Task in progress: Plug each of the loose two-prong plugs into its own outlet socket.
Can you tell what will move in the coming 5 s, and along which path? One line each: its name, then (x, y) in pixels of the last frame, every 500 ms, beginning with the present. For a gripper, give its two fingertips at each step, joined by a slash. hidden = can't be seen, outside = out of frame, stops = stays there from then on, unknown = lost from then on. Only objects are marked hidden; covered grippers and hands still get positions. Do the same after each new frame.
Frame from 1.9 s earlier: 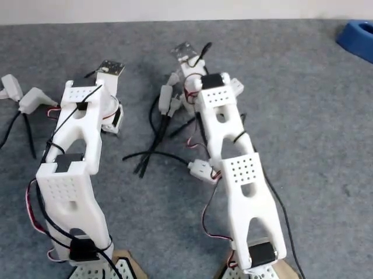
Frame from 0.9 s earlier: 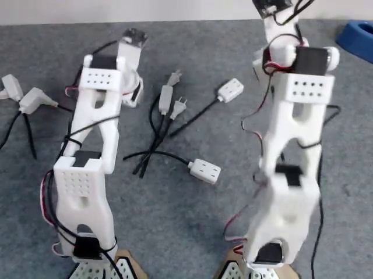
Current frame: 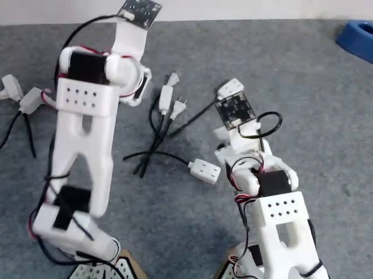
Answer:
white two-prong plug with black cord: (235, 192) (213, 191) (185, 208) (180, 213) (178, 215) (180, 213) (179, 215) (177, 217) hidden hidden hidden
left gripper: (121, 106)/(132, 109) (122, 134)/(131, 138) (110, 150)/(118, 153) (120, 154)/(129, 158) (126, 155)/(135, 158) (120, 152)/(141, 155) (115, 154)/(154, 160) (117, 155)/(157, 160) (117, 155)/(156, 159) (117, 155)/(155, 158) (113, 154)/(150, 155)
right gripper: (225, 169)/(235, 164) (199, 170)/(209, 165) (168, 189)/(177, 183) (162, 194)/(171, 187) (161, 196)/(170, 188) (165, 193)/(174, 186) (165, 193)/(174, 187) (164, 196)/(172, 189) (166, 194)/(175, 187) (169, 191)/(177, 184) (178, 186)/(186, 178)

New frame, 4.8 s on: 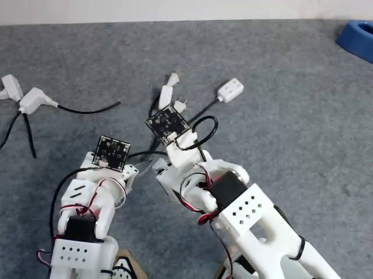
white two-prong plug with black cord: hidden hidden hidden (235, 165) (233, 166) (232, 174) (228, 176) stops
left gripper: (118, 155)/(154, 157) (107, 154)/(145, 151) (96, 153)/(136, 146) (87, 152)/(129, 141) stops
right gripper: (170, 189)/(179, 183) (190, 180)/(196, 172) (210, 170)/(214, 161) (225, 163)/(227, 153) (222, 164)/(224, 155) (221, 173)/(223, 163) (217, 175)/(219, 165) stops

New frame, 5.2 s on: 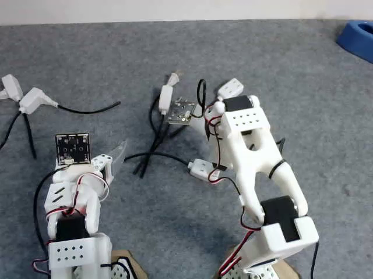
white outlet socket with black cord: (190, 166) (189, 166) (189, 165) (190, 161) (190, 159) (190, 159) (190, 159) (190, 159) (190, 158) (190, 158) (186, 133)
white two-prong plug with black cord: (226, 178) (225, 178) (225, 178) (225, 178) (226, 178) (226, 178) (226, 178) (226, 178) (226, 175) (226, 166) (221, 134)
left gripper: (85, 152)/(126, 141) (86, 151)/(126, 141) (91, 152)/(131, 145) (102, 153)/(141, 153) (116, 154)/(152, 161) (144, 151)/(166, 169) (173, 147)/(181, 176) (195, 148)/(196, 179) (205, 154)/(207, 177) (207, 159)/(209, 174) (202, 133)/(203, 147)
right gripper: (215, 177)/(217, 167) (214, 177)/(216, 167) (225, 167)/(236, 160) (254, 141)/(284, 142) (280, 125)/(327, 131) (290, 145)/(345, 155) (301, 165)/(362, 179) (311, 177)/(358, 191) (320, 180)/(336, 189) (331, 187)/(339, 193) (330, 186)/(337, 191)

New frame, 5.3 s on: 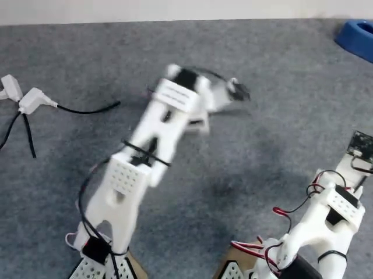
white outlet socket with black cord: (184, 119) hidden (15, 108) (58, 131) stops
white two-prong plug with black cord: (219, 115) (63, 77) (24, 78) (102, 101) stops
white outlet socket with black cord: (218, 99) (218, 99) (218, 99) (218, 99) (218, 99) (217, 98) (216, 97) (215, 92) (215, 87) stops
left gripper: (198, 118)/(200, 131) (50, 84)/(56, 95) (16, 96)/(26, 111) (42, 84)/(56, 105) (181, 100)/(190, 121) (198, 96)/(205, 112) (216, 93)/(221, 103) (205, 93)/(211, 102) (195, 93)/(202, 101) (184, 95)/(192, 101) (190, 97)/(198, 104)
right gripper: (329, 185)/(336, 190) (302, 186)/(311, 189) (279, 188)/(288, 189) (279, 188)/(288, 189) (293, 187)/(301, 189) (292, 189)/(301, 192) (291, 192)/(300, 195) (289, 192)/(298, 195) stops

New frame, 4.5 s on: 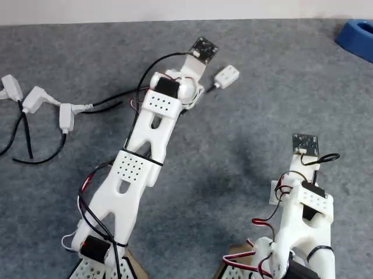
white outlet socket with black cord: (215, 87) (215, 87) (215, 87) hidden hidden (204, 113) (204, 113) (204, 113) (205, 113) (216, 122) (223, 129)
white outlet socket with black cord: (162, 114) (162, 114) (162, 114) (162, 114) (162, 114) (162, 114) (158, 115) (155, 115) stops
left gripper: (183, 95)/(191, 101) (191, 97)/(199, 104) (198, 100)/(206, 108) (198, 109)/(203, 116) (189, 112)/(192, 119) (180, 121)/(184, 127) (177, 106)/(184, 115) (175, 95)/(186, 107) (183, 97)/(192, 109) (197, 109)/(205, 122) (205, 113)/(212, 127)

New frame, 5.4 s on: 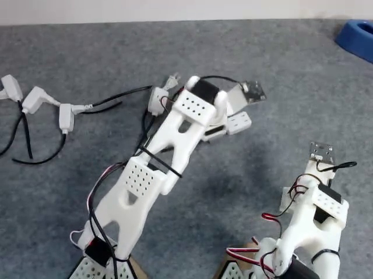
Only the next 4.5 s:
white outlet socket with black cord: (223, 129) (224, 133) (220, 148) (188, 173) (171, 187) (171, 188) (171, 188) (172, 190) (173, 199) (173, 201)
left gripper: (209, 123)/(212, 139) (214, 133)/(217, 141) (207, 149)/(208, 153) (176, 173)/(176, 178) (159, 186)/(159, 196) (158, 186)/(158, 205) (153, 152)/(155, 173) (180, 159)/(181, 179) (184, 167)/(184, 187) (136, 132)/(145, 150)
right gripper: (298, 202)/(307, 205) (297, 202)/(305, 205) (306, 198)/(315, 201) (310, 194)/(318, 198) (308, 194)/(316, 197) (308, 194)/(316, 197) (305, 192)/(314, 195) (305, 193)/(314, 196) (307, 195)/(316, 198) (283, 163)/(292, 164)

